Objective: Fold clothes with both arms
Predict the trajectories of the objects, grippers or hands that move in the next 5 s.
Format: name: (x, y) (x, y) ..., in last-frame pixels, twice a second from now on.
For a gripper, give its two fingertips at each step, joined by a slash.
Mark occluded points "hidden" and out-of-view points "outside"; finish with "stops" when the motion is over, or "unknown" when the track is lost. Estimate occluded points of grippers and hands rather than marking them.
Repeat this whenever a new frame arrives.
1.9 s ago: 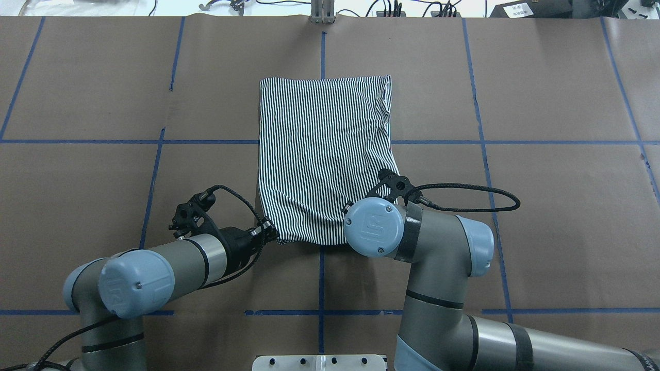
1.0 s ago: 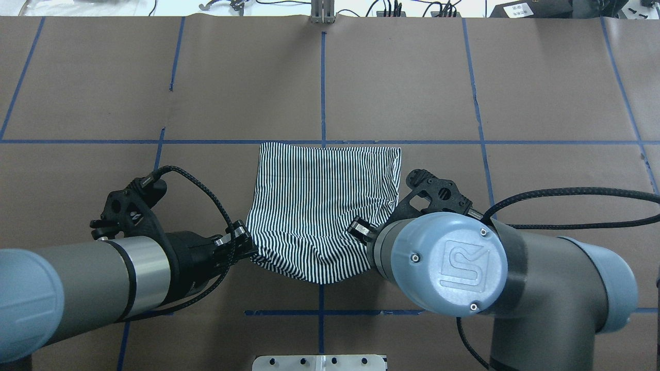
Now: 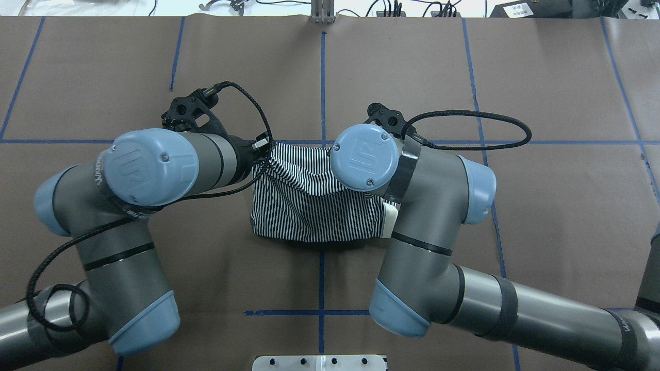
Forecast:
robot's left gripper: (260, 159)/(261, 158) (261, 154)/(262, 153) (260, 156)/(261, 155) (246, 150)/(261, 147) (207, 144)/(244, 140) (205, 144)/(242, 141) (205, 143)/(242, 140) (207, 143)/(243, 139) (214, 147)/(251, 143) (236, 155)/(272, 150) (245, 156)/(281, 151)
robot's right gripper: (358, 173)/(359, 174) (357, 162)/(358, 163) (360, 163)/(361, 163) (347, 149)/(362, 158) (320, 152)/(357, 166) (316, 182)/(354, 183) (325, 179)/(362, 178) (340, 133)/(375, 132) (348, 89)/(385, 90) (360, 91)/(398, 92) (365, 94)/(404, 95)

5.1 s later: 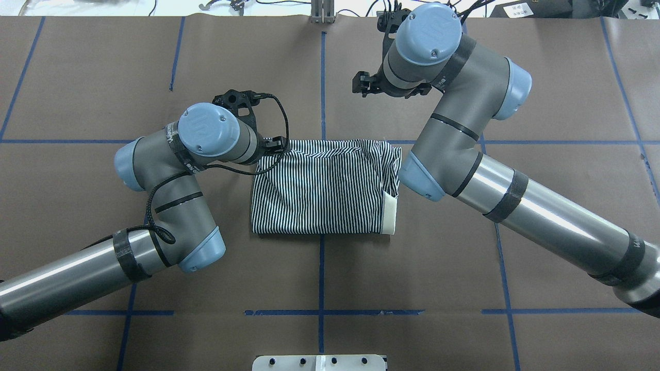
robot's left gripper: (246, 156)/(281, 151) (250, 159)/(285, 155) (252, 168)/(288, 165) (239, 154)/(274, 153) (207, 115)/(243, 117) (182, 110)/(220, 116) (72, 102)/(115, 118) outside outside outside outside
robot's right gripper: (365, 94)/(404, 95) (367, 94)/(405, 95) (367, 95)/(405, 96) (368, 96)/(406, 97) (368, 98)/(407, 99) (393, 99)/(431, 97) (496, 86)/(536, 77) (612, 123)/(655, 116) (659, 154)/outside outside outside

